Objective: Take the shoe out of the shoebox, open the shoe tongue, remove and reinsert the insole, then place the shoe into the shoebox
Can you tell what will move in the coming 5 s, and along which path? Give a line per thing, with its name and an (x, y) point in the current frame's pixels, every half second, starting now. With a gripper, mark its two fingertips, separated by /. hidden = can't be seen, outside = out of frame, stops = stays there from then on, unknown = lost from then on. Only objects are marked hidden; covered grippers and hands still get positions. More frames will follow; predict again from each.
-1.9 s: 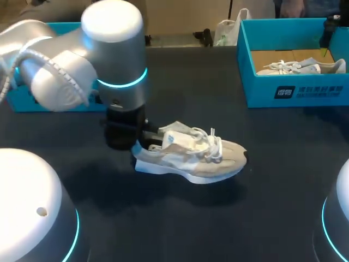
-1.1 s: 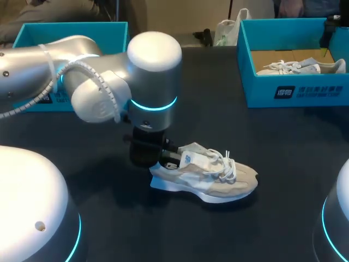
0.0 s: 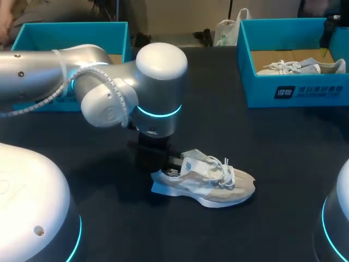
robot's left gripper: (158, 172)/(146, 169) (171, 167)/(141, 162) (155, 147)/(122, 153) (140, 133)/(111, 151) (120, 132)/(95, 155) (112, 136)/(95, 162) (108, 148)/(100, 174) (106, 150)/(100, 174) (103, 157)/(99, 182) (109, 161)/(105, 187) (119, 159)/(117, 183)

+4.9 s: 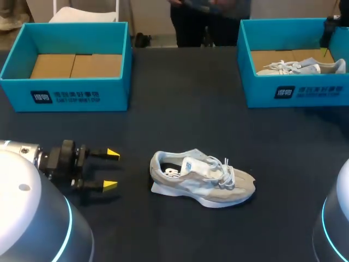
robot's left gripper: (119, 159)/(117, 183) (123, 158)/(121, 182) (135, 159)/(133, 183) (149, 158)/(148, 181) (156, 159)/(154, 182) (161, 162)/(157, 185) (166, 162)/(160, 185) (172, 165)/(166, 187) (176, 166)/(170, 188) (172, 165)/(169, 186) (168, 165)/(167, 186)

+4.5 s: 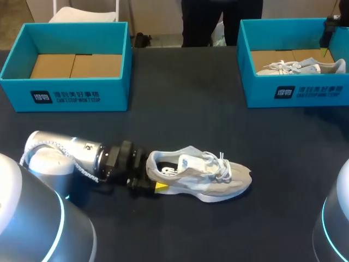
robot's right gripper: (324, 57)/outside (324, 57)/outside (324, 57)/outside (305, 62)/(336, 67) (283, 77)/(314, 83) (278, 80)/(309, 86) (254, 96)/(284, 103) (244, 100)/(274, 107) (207, 117)/(237, 124) (197, 124)/(228, 129) (175, 139)/(207, 141)

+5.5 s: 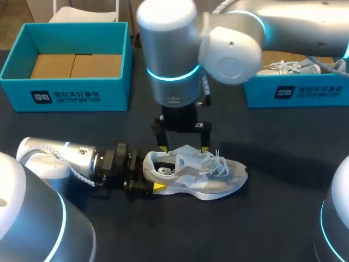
robot's right gripper: (169, 152)/(201, 152) (167, 164)/(197, 161) (173, 169)/(202, 164) (180, 168)/(209, 162) (192, 161)/(213, 159) (202, 158)/(210, 159) (213, 157)/(214, 157) (228, 158)/(229, 158) (231, 164)/(234, 165) (225, 154)/(250, 157) (210, 123)/(230, 121)

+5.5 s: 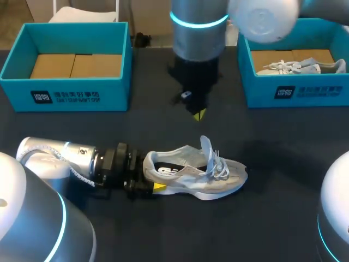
robot's right gripper: (196, 120)/(197, 119) (186, 122)/(186, 122) (177, 141)/(177, 141) (171, 147)/(171, 147) (170, 151)/(170, 151) (174, 158)/(174, 158) (179, 160)/(179, 160) (184, 165)/(184, 165) (190, 174)/(191, 167) (190, 179)/(191, 170) (188, 179)/(189, 172)

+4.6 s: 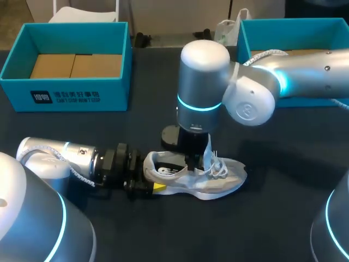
black insole with white logo: (194, 176) (193, 177) (193, 179) (192, 176) (194, 172) (194, 168) (193, 164) (193, 159) (184, 159) (181, 161) (179, 161)
robot's right gripper: (190, 179)/(191, 170) (188, 178)/(188, 173) (186, 180)/(186, 179) (187, 176)/(187, 175) (191, 167)/(191, 166) (195, 162)/(195, 161) (200, 159)/(200, 159) (194, 155)/(194, 154) (183, 155)/(182, 155) (183, 158)/(182, 158) (179, 158)/(179, 158)

